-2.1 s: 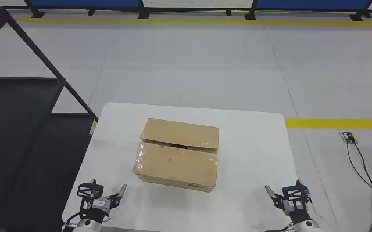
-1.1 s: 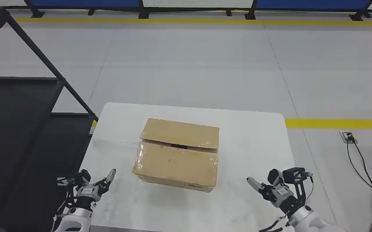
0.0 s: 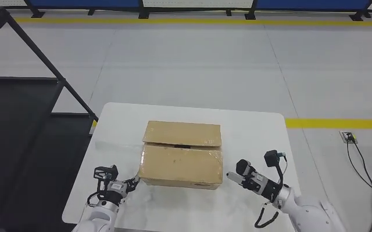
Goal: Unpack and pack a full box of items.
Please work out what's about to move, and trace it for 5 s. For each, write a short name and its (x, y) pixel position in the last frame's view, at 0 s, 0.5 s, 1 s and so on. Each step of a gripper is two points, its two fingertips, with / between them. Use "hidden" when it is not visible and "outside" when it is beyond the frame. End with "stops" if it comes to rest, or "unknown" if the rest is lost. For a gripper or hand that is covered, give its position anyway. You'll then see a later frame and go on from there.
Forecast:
cardboard box: (181, 155) (181, 155) (181, 155) (181, 155) (180, 165) (180, 165) (180, 165) (180, 165) (180, 163) (180, 161) (181, 160)
robot's left gripper: (112, 167)/(144, 172) (97, 169)/(129, 169) (91, 170)/(122, 169) (96, 165)/(128, 168) (109, 172)/(139, 190) (113, 174)/(141, 195) (113, 174)/(143, 195) (117, 178)/(146, 200) (119, 181)/(147, 204) (119, 181)/(147, 204) (122, 182)/(150, 205)
robot's right gripper: (227, 175)/(239, 163) (221, 157)/(231, 152) (220, 163)/(222, 155) (227, 202)/(220, 175) (219, 218)/(219, 189) (224, 187)/(221, 172) (218, 154)/(216, 160) (210, 129)/(208, 142) (207, 107)/(207, 123) (201, 104)/(204, 122) (200, 89)/(209, 112)

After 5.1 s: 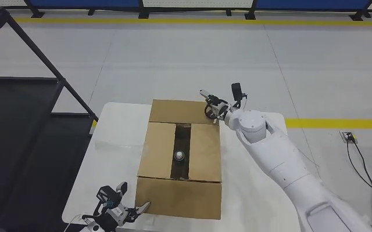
robot's left gripper: (123, 182)/(151, 204) (128, 184)/(154, 206) (131, 184)/(157, 207) (120, 181)/(146, 210) (99, 176)/(129, 187) (103, 173)/(133, 182) (94, 173)/(126, 183) (105, 172)/(139, 191) (109, 165)/(144, 181) (109, 156)/(145, 170) (96, 155)/(133, 165)
robot's right gripper: (201, 90)/(210, 112) (201, 92)/(211, 115) (204, 90)/(213, 115) (181, 95)/(190, 111) (172, 106)/(183, 120) (167, 122)/(182, 135) (160, 123)/(172, 136) (153, 115)/(159, 131) (135, 119)/(148, 132) (128, 133)/(144, 141) (134, 129)/(147, 137)

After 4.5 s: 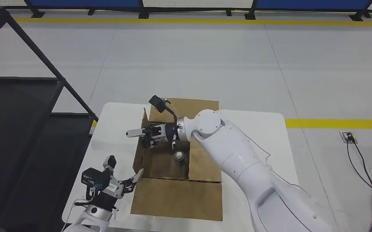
robot's left gripper: (109, 156)/(145, 170) (96, 155)/(133, 165) (87, 166)/(122, 170) (88, 171)/(122, 174) (88, 169)/(122, 171) (84, 170)/(120, 174) (113, 182)/(151, 207) (134, 178)/(169, 211) (144, 167)/(170, 194) (153, 156)/(176, 173) (168, 148)/(191, 154)
robot's right gripper: (128, 133)/(144, 141) (134, 129)/(147, 137) (166, 108)/(171, 118) (185, 105)/(185, 116) (187, 106)/(187, 116) (189, 107)/(188, 117) (202, 108)/(198, 116) (214, 111)/(206, 117) (220, 122)/(214, 122) (242, 131)/(232, 129) (257, 119)/(240, 121)

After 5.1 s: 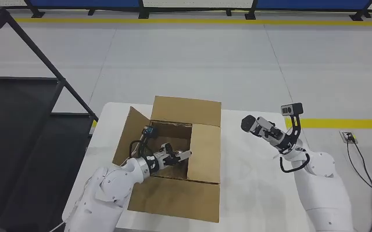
robot's left gripper: (169, 148)/(192, 153) (184, 154)/(203, 158) (192, 151)/(208, 156) (213, 146)/(230, 159) (225, 150)/(246, 165) (233, 157)/(258, 167) (237, 158)/(263, 164) (225, 138)/(244, 148) (146, 134)/(145, 145) (128, 131)/(121, 136) (88, 146)/(68, 144)
robot's right gripper: (260, 119)/(243, 120) (269, 118)/(249, 119) (295, 114)/(265, 112) (319, 114)/(282, 110) (332, 114)/(293, 110) (335, 111)/(295, 108) (339, 111)/(295, 107) (339, 98)/(290, 97) (305, 100)/(268, 103) (231, 131)/(227, 121) (179, 159)/(198, 139)

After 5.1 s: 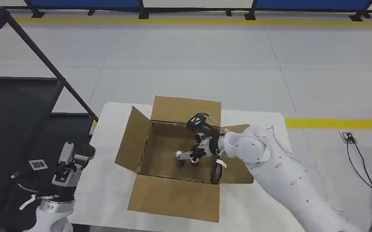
blue spray can: (180, 158) (180, 158) (180, 158) (177, 154) (174, 139) (213, 125) (267, 145) (276, 158) (274, 161) (274, 161) hidden
robot's left gripper: (88, 145)/(69, 144) (87, 148)/(65, 142) (84, 150)/(60, 143) stops
robot's right gripper: (179, 158)/(198, 139) (173, 169)/(191, 145) (169, 167)/(185, 142) (173, 158)/(178, 151) (167, 140)/(171, 133) (211, 127)/(220, 122) (279, 142)/(287, 143) (275, 156)/(283, 158) (267, 156)/(287, 158) (261, 138)/(291, 134) (198, 156)/(219, 127)

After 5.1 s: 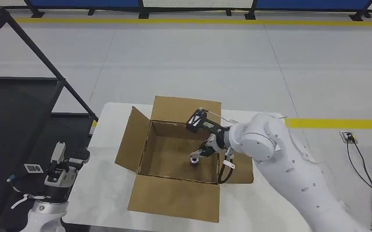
small metal cylinder: (195, 160) (195, 160) (194, 157) (191, 151) (189, 144) (209, 153) (245, 172) (274, 186) (274, 180) stops
robot's right gripper: (191, 157)/(210, 129) (181, 169)/(199, 146) (184, 170)/(201, 151) (188, 158)/(192, 155) (178, 145)/(181, 141) (205, 140)/(210, 136) (263, 163)/(270, 163) (271, 184)/(277, 186) (274, 177)/(280, 179) (266, 177)/(285, 183) (254, 160)/(283, 161)

